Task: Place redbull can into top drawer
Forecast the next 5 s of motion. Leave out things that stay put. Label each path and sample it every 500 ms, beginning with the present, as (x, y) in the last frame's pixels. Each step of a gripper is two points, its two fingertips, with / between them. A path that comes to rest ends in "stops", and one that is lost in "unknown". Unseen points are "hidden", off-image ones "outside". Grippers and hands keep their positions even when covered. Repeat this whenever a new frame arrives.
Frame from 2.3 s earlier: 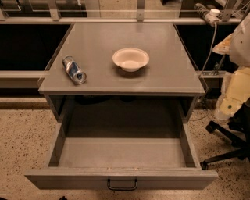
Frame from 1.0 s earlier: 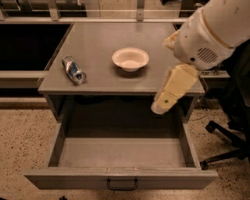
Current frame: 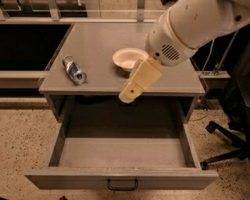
robot gripper: (125, 100)/(144, 39) (112, 87)/(129, 39) (100, 74)/(115, 39) (94, 75)/(110, 41) (77, 78)/(94, 46) (63, 82)/(81, 50) (59, 83)/(77, 52) (57, 81)/(74, 53) (56, 82)/(72, 54) (56, 83)/(72, 56) (57, 85)/(74, 59)

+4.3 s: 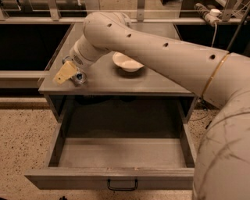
blue and silver Red Bull can: (74, 70) (74, 70) (74, 70) (74, 69) (75, 68) (75, 68) (74, 69) (76, 65) (80, 60) (85, 60) (91, 66)
robot gripper: (55, 82)/(72, 55) (57, 84)/(74, 58) (59, 85)/(75, 61) (62, 84)/(77, 63) (64, 81)/(77, 64) (64, 81)/(76, 65) (64, 81)/(76, 65) (69, 76)/(79, 62) (77, 69)/(85, 57) (82, 69)/(91, 57) (89, 75)/(97, 62)

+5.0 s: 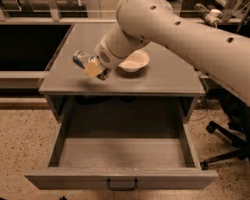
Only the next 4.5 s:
blue and silver Red Bull can: (91, 66) (108, 75) (123, 85) (134, 95) (136, 101) (135, 118) (133, 129) (129, 137) (128, 140) (127, 139)
robot gripper: (89, 75)/(97, 62) (105, 87)/(114, 72) (119, 99)/(130, 84) (129, 109)/(141, 95) (130, 113)/(143, 100) (129, 127)/(140, 117) (126, 136)/(137, 127) (123, 143)/(133, 135) (121, 145)/(132, 137) (120, 145)/(132, 136)

